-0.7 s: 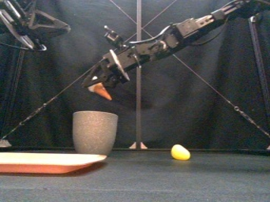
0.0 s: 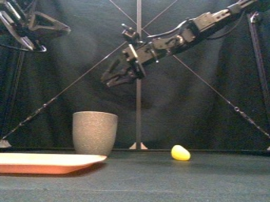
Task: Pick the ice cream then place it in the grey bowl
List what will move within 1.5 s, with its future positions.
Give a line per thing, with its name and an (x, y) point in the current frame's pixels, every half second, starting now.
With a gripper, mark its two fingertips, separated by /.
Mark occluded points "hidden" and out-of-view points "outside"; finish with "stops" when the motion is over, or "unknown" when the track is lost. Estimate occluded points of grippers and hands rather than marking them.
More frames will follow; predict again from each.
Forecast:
right gripper: (102, 81)/(108, 86) (152, 53)/(153, 62) (201, 24)/(195, 38) (213, 19)/(206, 35)

